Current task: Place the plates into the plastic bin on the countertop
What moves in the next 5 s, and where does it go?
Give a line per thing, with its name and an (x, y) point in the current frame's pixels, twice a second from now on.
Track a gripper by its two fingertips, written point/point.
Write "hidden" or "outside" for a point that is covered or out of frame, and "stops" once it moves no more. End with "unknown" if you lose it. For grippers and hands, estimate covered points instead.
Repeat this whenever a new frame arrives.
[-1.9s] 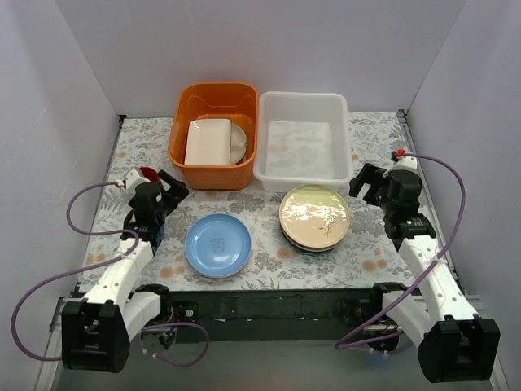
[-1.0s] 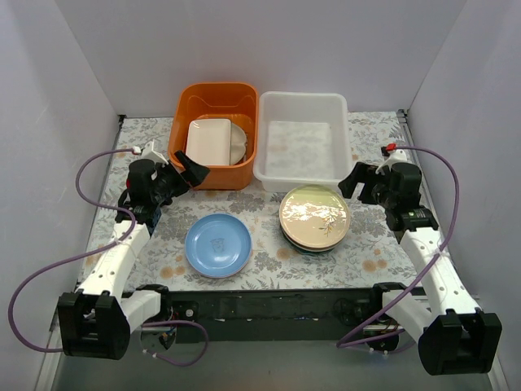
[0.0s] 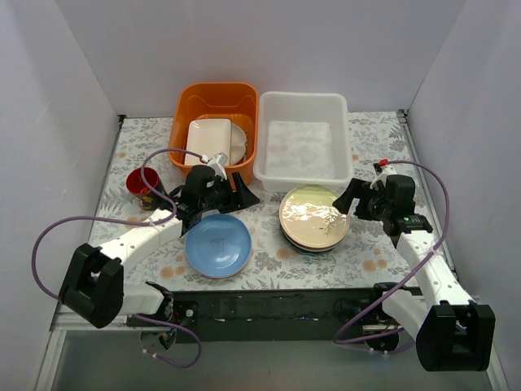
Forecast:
robot's left gripper: (244, 203)/(258, 199) (269, 207)/(283, 205) (272, 210)/(286, 208) (276, 211)/(283, 210) (281, 210)/(283, 210) (280, 209)/(281, 209) (278, 208)/(280, 207) (277, 207)/(279, 207) (277, 207)/(281, 207) (278, 213)/(291, 211) (275, 217)/(293, 215)
robot's right gripper: (334, 203)/(355, 207) (333, 210)/(351, 214) (337, 212)/(349, 216) (337, 213)/(346, 216) (337, 216)/(343, 218) (337, 214)/(341, 215) (334, 211)/(338, 212) (332, 211)/(335, 212) (333, 213)/(336, 215) (335, 219)/(337, 220) (337, 220)/(338, 221)

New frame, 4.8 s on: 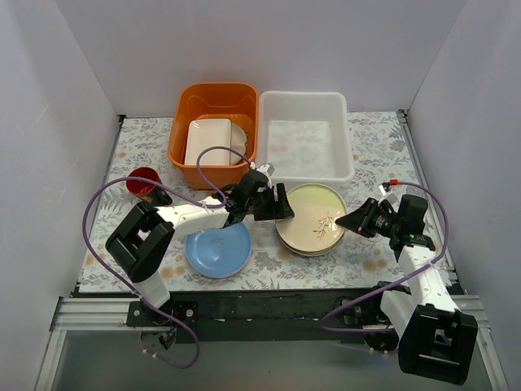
cream and green plate with sprig motif: (311, 218) (312, 218) (312, 218) (312, 218) (312, 218) (312, 218) (313, 214) (313, 202) (317, 174) (316, 147) (309, 128)
robot's left gripper: (277, 216)/(293, 214) (273, 215)/(293, 213) (268, 207)/(292, 205) (261, 204)/(286, 202) (258, 204)/(284, 202) (242, 196)/(268, 193) (233, 192)/(258, 187) (236, 199)/(261, 195) (239, 202)/(263, 197) (241, 202)/(265, 197) (243, 205)/(266, 200)
robot's right gripper: (336, 220)/(338, 221) (337, 220)/(338, 221) (337, 218)/(339, 220) (338, 216)/(339, 217) (338, 214)/(340, 215) (338, 213)/(340, 214) (339, 208)/(341, 209) (340, 197)/(341, 198) (344, 174)/(345, 175) (345, 138)/(346, 139) (333, 119)/(334, 120)

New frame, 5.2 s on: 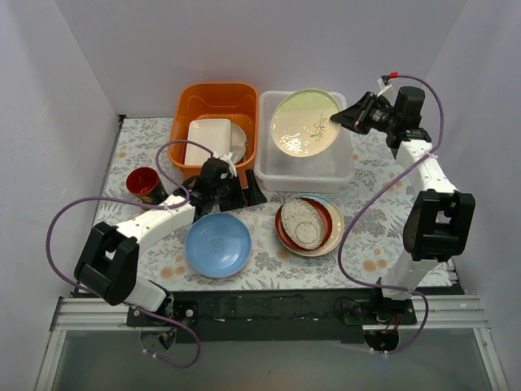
cream and green plate with sprig motif: (306, 123) (301, 137) (297, 147) (294, 152) (295, 155) (295, 158) (296, 161) stops
robot's right gripper: (332, 117)/(333, 118) (325, 131)/(327, 132) (312, 140)/(314, 141) (313, 147)/(315, 148) (315, 148)/(318, 149) (316, 148)/(319, 149) (319, 155)/(327, 157) (317, 156)/(328, 158) (308, 141)/(326, 143) (302, 142)/(322, 142) (304, 155)/(325, 154)

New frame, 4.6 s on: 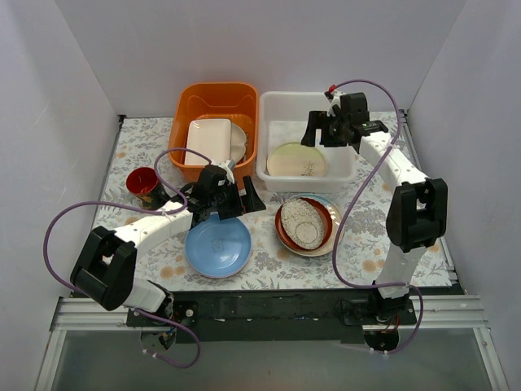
robot's right gripper: (302, 143)/(322, 142) (305, 156)/(326, 155) (306, 178)/(326, 175) (309, 195)/(326, 192) (315, 207)/(325, 205) (319, 219)/(325, 218) (320, 224)/(325, 223) (319, 230)/(324, 229) stops

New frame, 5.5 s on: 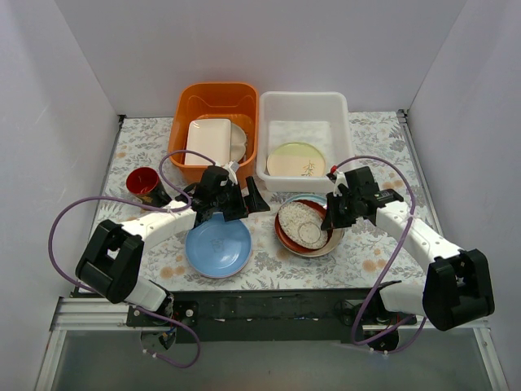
speckled oval plate: (303, 226) (302, 219) (301, 209) (299, 194) (297, 189) (292, 171) (289, 154) (289, 144) (292, 141) (292, 149) (293, 157)
robot's right gripper: (322, 227)/(322, 227) (322, 221)/(322, 221) (321, 211)/(321, 211) (320, 196)/(320, 196) (318, 191)/(318, 191) (312, 175)/(312, 175) (308, 158)/(308, 158) (308, 147)/(308, 147) (310, 146)/(310, 146) (310, 154)/(310, 154) (310, 156)/(310, 156)

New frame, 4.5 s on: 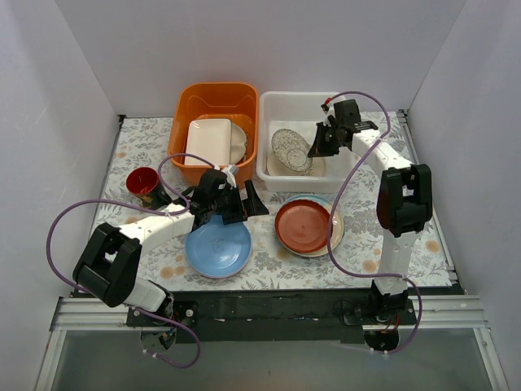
speckled oval plate: (292, 150) (293, 157) (293, 165) stops
robot's left gripper: (247, 218)/(268, 211) (247, 218)/(268, 212) (248, 219)/(269, 212) (248, 219)/(269, 212) (248, 219)/(269, 212) (252, 219)/(272, 212) (264, 225)/(284, 220) (269, 227)/(288, 223) (269, 226)/(289, 222) (254, 224)/(278, 220) (243, 222)/(269, 218)
robot's right gripper: (310, 155)/(310, 155) (310, 157)/(310, 157) (310, 170)/(310, 170) (306, 169)/(315, 170) (305, 154)/(322, 155) (306, 151)/(323, 152) (311, 149)/(328, 149) (317, 174)/(332, 174) (321, 194)/(336, 194) (323, 213)/(338, 213) (323, 219)/(337, 219)

